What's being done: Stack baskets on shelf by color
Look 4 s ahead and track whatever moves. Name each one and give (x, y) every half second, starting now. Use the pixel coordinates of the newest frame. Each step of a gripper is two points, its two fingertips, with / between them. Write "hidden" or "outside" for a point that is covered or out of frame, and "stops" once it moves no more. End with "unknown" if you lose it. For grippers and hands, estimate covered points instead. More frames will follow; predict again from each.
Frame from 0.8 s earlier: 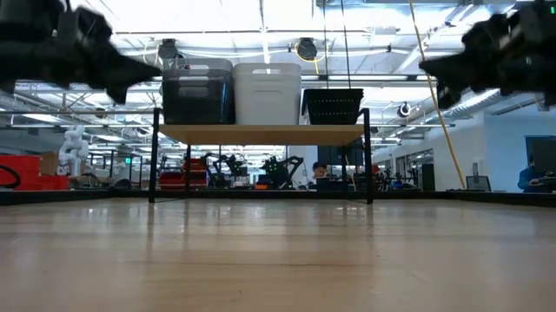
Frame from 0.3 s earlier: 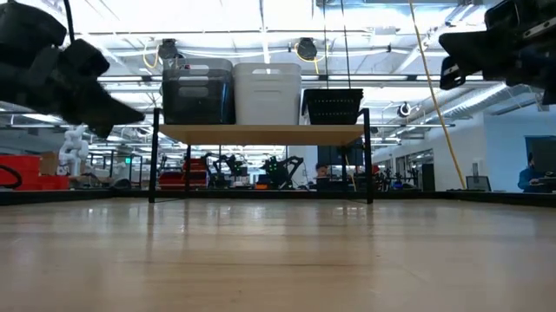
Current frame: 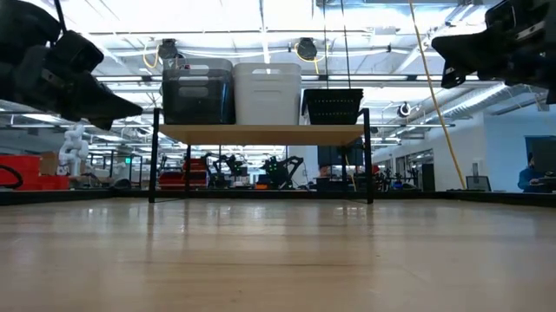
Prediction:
robot's left gripper: (141, 114)/(140, 113) (135, 83)/(135, 83) (113, 63)/(110, 61) stops
robot's right gripper: (433, 55)/(433, 55) (450, 19)/(450, 19) (436, 73)/(436, 73) stops

